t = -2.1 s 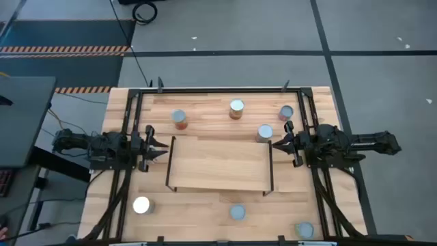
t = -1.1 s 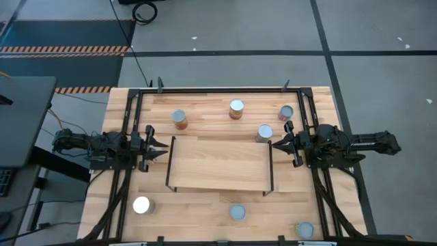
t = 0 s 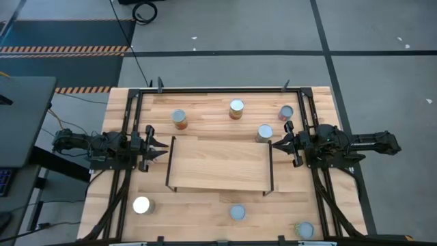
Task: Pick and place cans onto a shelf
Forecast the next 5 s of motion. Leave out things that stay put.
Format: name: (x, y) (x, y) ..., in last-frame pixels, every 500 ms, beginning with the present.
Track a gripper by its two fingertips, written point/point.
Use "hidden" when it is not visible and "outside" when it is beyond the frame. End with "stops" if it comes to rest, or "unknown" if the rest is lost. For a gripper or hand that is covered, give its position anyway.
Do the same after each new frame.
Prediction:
red-labelled can: (285, 113) (285, 113) (285, 113) (285, 113) (285, 113) (285, 113) (285, 113) (285, 112) (283, 108) (271, 113) (255, 126)
robot's right gripper: (272, 145)/(272, 144) (272, 145)/(272, 144) (272, 134)/(273, 132) (285, 100)/(285, 100) (284, 89)/(284, 89) (279, 102)/(290, 101) (280, 105)/(297, 104) (279, 110)/(294, 110) (279, 113)/(291, 112) (261, 108)/(270, 99) (256, 148)/(259, 135)

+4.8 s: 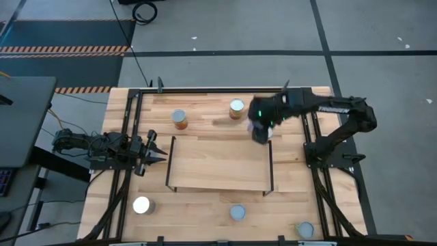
red-labelled can: (255, 126) hidden hidden hidden (258, 150) stops
robot's right gripper: (253, 134)/(258, 122) (256, 154)/(258, 140) (255, 160)/(257, 142) (244, 178)/(243, 157) (252, 229)/(238, 212) (247, 223)/(231, 212) (243, 218)/(228, 208) (245, 216)/(231, 207) (244, 222)/(231, 215) (252, 209)/(243, 194) (256, 187)/(255, 171)

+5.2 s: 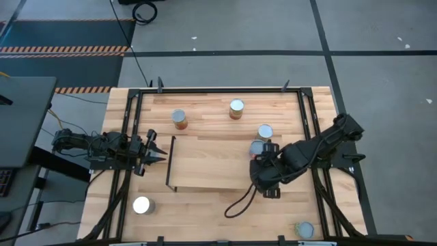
robot's right gripper: (262, 180)/(262, 165) (260, 182)/(261, 165) (257, 169)/(258, 152) (257, 170)/(256, 152) (258, 169)/(258, 152) (258, 170)/(257, 152) (260, 176)/(258, 158) (254, 171)/(253, 152) stops

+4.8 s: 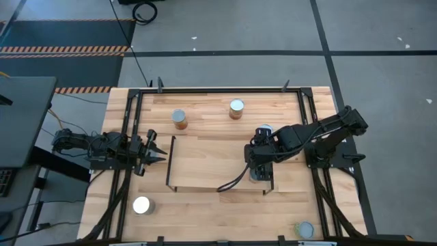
green-labelled can: (304, 230) (304, 230) (304, 230) (304, 230) (304, 230) hidden hidden hidden hidden hidden (237, 191)
robot's right gripper: (254, 167)/(254, 148) (258, 172)/(256, 153) (259, 174)/(257, 154) (290, 213)/(282, 191) (313, 242)/(308, 220) (301, 229)/(313, 215) (297, 229)/(312, 220) (300, 238)/(315, 229) (298, 238)/(308, 230) outside/(295, 241) (234, 189)/(235, 172)

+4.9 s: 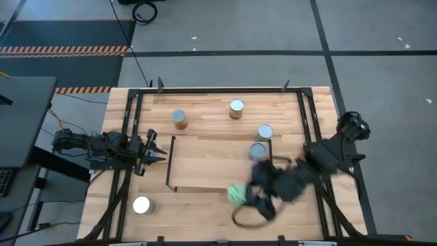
green-labelled can: (238, 195) (233, 176) (229, 156) (228, 147) (230, 149) (231, 149) (232, 149) (233, 150) stops
robot's right gripper: (241, 203)/(244, 187) (221, 155)/(220, 139) (227, 153)/(225, 138) (233, 157)/(233, 143) (235, 157)/(236, 143) (235, 159)/(235, 144) (235, 159)/(235, 143) (235, 159)/(236, 144) (236, 159)/(237, 144) (239, 161)/(240, 145) (236, 158)/(238, 142)

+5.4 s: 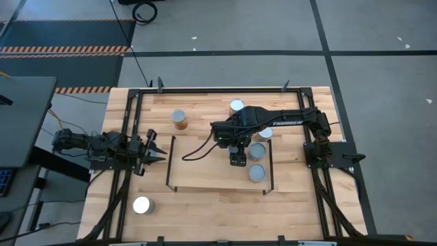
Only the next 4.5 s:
robot's left gripper: (167, 154)/(165, 159) (167, 154)/(165, 159) (167, 154)/(165, 159) (143, 136)/(140, 141) (150, 131)/(147, 135) (169, 146)/(167, 149) (149, 171)/(145, 174) (135, 158)/(135, 162) (135, 153)/(140, 163) (149, 146)/(152, 160)
robot's right gripper: (235, 159)/(237, 143) (231, 159)/(233, 143) (211, 135)/(216, 118) (228, 138)/(234, 123) (240, 162)/(243, 146) (259, 164)/(261, 148) (259, 168)/(260, 152) (256, 172)/(254, 156) (253, 170)/(251, 152) (253, 169)/(251, 150)

